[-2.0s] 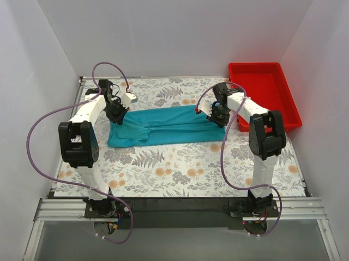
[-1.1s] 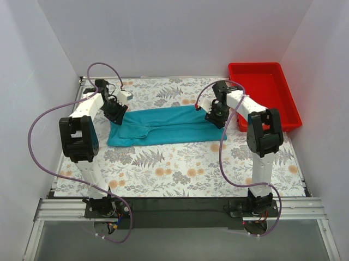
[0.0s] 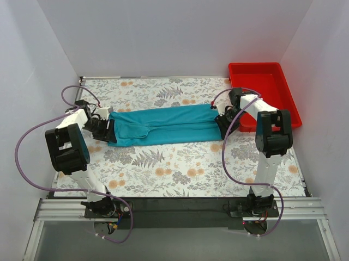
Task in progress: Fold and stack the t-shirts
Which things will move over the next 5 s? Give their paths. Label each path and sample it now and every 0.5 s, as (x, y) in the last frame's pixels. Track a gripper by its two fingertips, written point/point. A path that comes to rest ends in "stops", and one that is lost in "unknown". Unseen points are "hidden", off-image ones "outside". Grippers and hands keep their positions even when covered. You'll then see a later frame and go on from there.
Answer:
teal t-shirt: (166, 126) (167, 127) (168, 132) stops
robot's left gripper: (109, 141)/(116, 142) (111, 143)/(112, 143) (109, 149)/(112, 149) (114, 138)/(119, 139) (120, 145)/(127, 144) (124, 143)/(125, 143) (128, 123)/(128, 123) (131, 119)/(133, 117) (147, 129)/(149, 129) (146, 125)/(149, 124) (129, 142)/(134, 143)
robot's right gripper: (223, 139)/(227, 136) (225, 141)/(225, 141) (228, 147)/(230, 145) (209, 135)/(212, 131) (164, 143)/(167, 139) (169, 149)/(172, 146) (170, 151)/(173, 147) (176, 145)/(180, 141) (197, 129)/(200, 126) (202, 122)/(204, 119) (206, 123)/(209, 121)

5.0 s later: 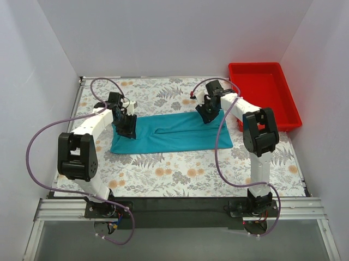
teal t-shirt: (170, 133) (173, 136) (165, 136) (165, 136) (164, 147) (165, 138) (165, 138) (169, 132) (171, 124) stops
robot's left gripper: (131, 137)/(136, 138) (122, 144)/(127, 145) (129, 102)/(134, 103) (136, 116)/(141, 116) (146, 118)/(151, 118) (150, 110)/(155, 110) (149, 126)/(154, 126) (152, 121)/(157, 121) (156, 112)/(160, 112) (154, 109)/(162, 108) (140, 90)/(152, 103)
robot's right gripper: (205, 123)/(208, 120) (211, 134)/(213, 131) (193, 150)/(194, 146) (197, 151)/(197, 150) (185, 176)/(186, 174) (185, 127)/(187, 125) (181, 129)/(183, 128) (187, 122)/(188, 122) (189, 116)/(190, 115) (194, 109)/(196, 108) (195, 97)/(203, 78)

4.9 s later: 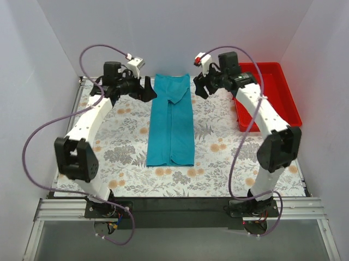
teal t-shirt: (171, 122) (171, 122) (171, 122) (171, 122) (171, 124) (172, 132) (171, 125) (170, 119) (169, 115) stops
robot's left gripper: (145, 90)/(158, 96) (143, 137)/(150, 152) (149, 161)/(151, 173) (151, 159)/(152, 167) (154, 161)/(154, 162) (155, 172)/(155, 173) (155, 140)/(155, 141) (154, 122)/(155, 123) (153, 116)/(153, 117) (149, 107)/(151, 112) (147, 114)/(152, 118)
robot's right gripper: (195, 93)/(204, 84) (185, 152)/(184, 132) (186, 168)/(184, 159) (184, 164)/(183, 160) (183, 162)/(183, 162) (187, 174)/(187, 174) (185, 145)/(185, 145) (184, 123)/(184, 123) (181, 119)/(181, 119) (181, 115)/(181, 109) (178, 113)/(178, 111)

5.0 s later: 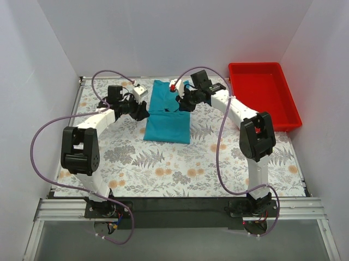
teal t-shirt: (168, 113) (168, 113) (170, 127) (171, 130) (171, 130) (170, 130) (170, 130) (170, 130) (170, 130) (170, 127) (171, 120)
robot's left gripper: (146, 110)/(150, 115) (151, 132)/(156, 132) (154, 150)/(158, 149) (156, 143)/(159, 147) (165, 164)/(168, 164) (160, 165)/(162, 163) (151, 143)/(154, 148) (150, 155)/(152, 162) (151, 158)/(152, 165) (151, 158)/(152, 159) (155, 131)/(156, 132)
robot's right gripper: (179, 110)/(180, 109) (178, 132)/(178, 131) (185, 146)/(186, 145) (189, 144)/(189, 142) (180, 161)/(181, 160) (188, 164)/(189, 163) (188, 154)/(189, 148) (190, 161)/(191, 155) (191, 162)/(191, 156) (190, 158)/(190, 158) (193, 136)/(193, 136)

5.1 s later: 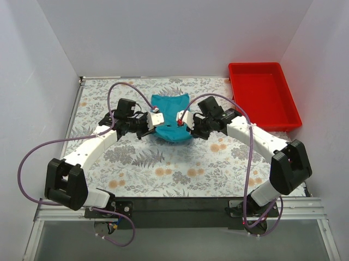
teal t-shirt: (171, 119) (174, 143) (171, 141) (175, 147) (173, 169) (172, 172) (172, 172) (172, 173) (173, 174) (174, 171) (174, 170)
robot's left gripper: (155, 131)/(156, 133) (152, 161)/(152, 163) (152, 126)/(153, 127) (157, 130)/(157, 131) (152, 156)/(153, 159) (170, 145)/(170, 153) (174, 155)/(174, 162) (174, 162)/(174, 163) (176, 159)/(176, 160) (178, 149)/(178, 150) (177, 147)/(177, 150)
robot's right gripper: (194, 136)/(194, 136) (199, 164)/(199, 164) (196, 137)/(196, 137) (194, 133)/(194, 133) (197, 164)/(197, 160) (183, 137)/(184, 136) (178, 143)/(178, 143) (172, 157)/(173, 157) (173, 161)/(173, 161) stops

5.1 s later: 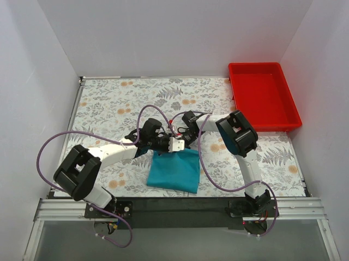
teal t-shirt: (174, 170) (175, 163) (175, 162) (175, 162) (175, 162) (175, 162) (175, 159) (179, 148) (179, 144) stops
robot's left gripper: (177, 146)/(177, 150) (172, 145)/(172, 151) (161, 138)/(164, 144) (155, 135)/(157, 139) (155, 139)/(157, 143) (156, 141)/(156, 142) (156, 137)/(156, 138) (156, 131)/(157, 132) (154, 116)/(161, 120) (172, 158)/(178, 155) (165, 161)/(169, 155)
robot's right gripper: (173, 161)/(173, 161) (174, 151)/(175, 149) (176, 129)/(179, 124) (192, 145)/(196, 139) (193, 149)/(196, 143) (196, 149)/(197, 147) (198, 146)/(198, 146) (199, 133)/(199, 133) (194, 118)/(199, 112) (182, 155)/(186, 156) (187, 156)/(190, 160)

